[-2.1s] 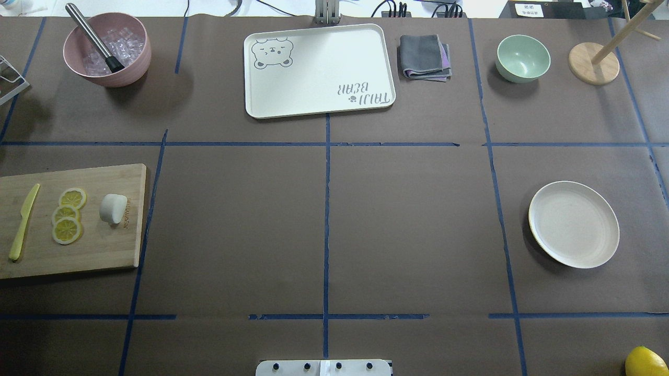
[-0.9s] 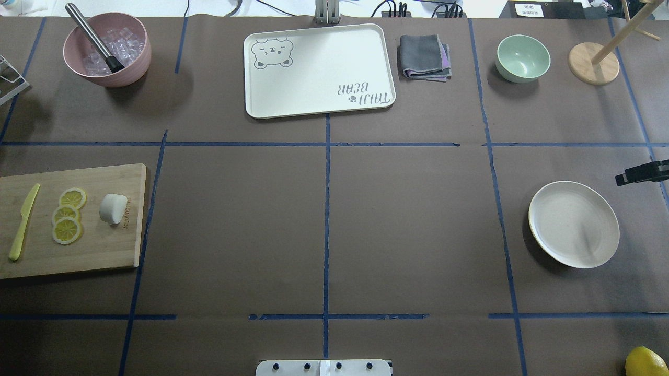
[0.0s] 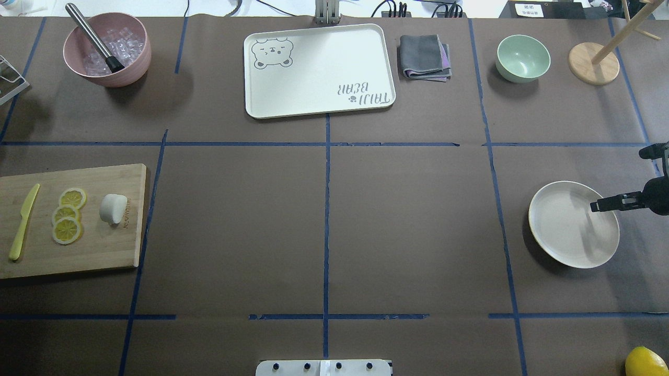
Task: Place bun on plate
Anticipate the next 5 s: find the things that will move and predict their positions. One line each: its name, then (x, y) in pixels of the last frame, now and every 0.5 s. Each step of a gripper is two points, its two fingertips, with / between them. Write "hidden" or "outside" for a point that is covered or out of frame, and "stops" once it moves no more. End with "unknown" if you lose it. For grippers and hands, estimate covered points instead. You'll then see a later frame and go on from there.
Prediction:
round white plate: (574, 225) (571, 224) (554, 221) (503, 189) (417, 170) (339, 182) (322, 201) stops
robot's left gripper: outside outside outside outside outside outside outside outside outside outside (5, 149)/(45, 158)
robot's right gripper: (591, 207)/(621, 204) (594, 209)/(603, 208) (588, 207)/(590, 207) (538, 177)/(539, 177) (452, 160)/(453, 160) (374, 183)/(376, 183) (359, 201)/(361, 201) (352, 200)/(373, 203) (387, 175)/(425, 179) (466, 142)/(506, 139) (594, 146)/(635, 136)

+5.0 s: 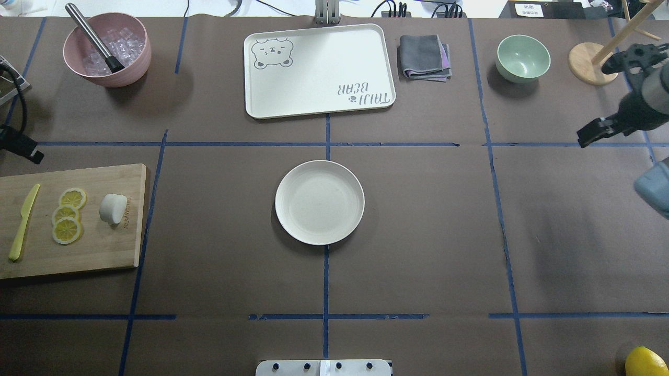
small white bun: (113, 209) (113, 209) (113, 209) (113, 209) (113, 209) (112, 209) (111, 209) (115, 212) (142, 198) (228, 199) (300, 201)
robot's left gripper: outside/(38, 159) (71, 159)/(110, 170) (81, 173)/(120, 183) (88, 189)/(126, 198) (93, 197)/(128, 204) (95, 200)/(128, 207) (101, 204)/(123, 208) (112, 209)/(121, 210) (135, 197)/(144, 198) (218, 191)/(227, 191) (301, 197)/(310, 197)
robot's right gripper: (582, 144)/(623, 134) outside outside stops

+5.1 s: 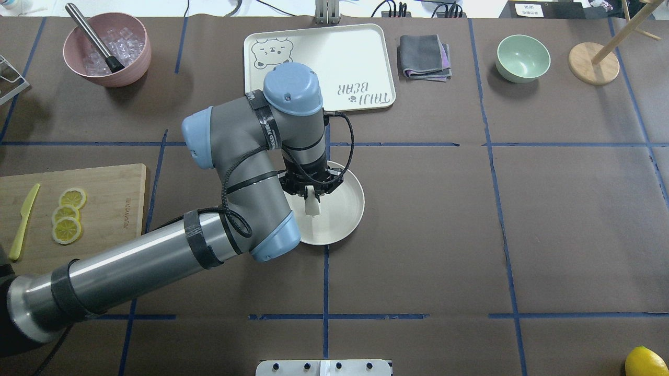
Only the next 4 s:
robot's left gripper: (305, 199)/(315, 198) (307, 208)/(321, 208) (296, 207)/(334, 207) (267, 200)/(308, 199) (141, 180)/(181, 190) outside/(3, 174) outside outside outside

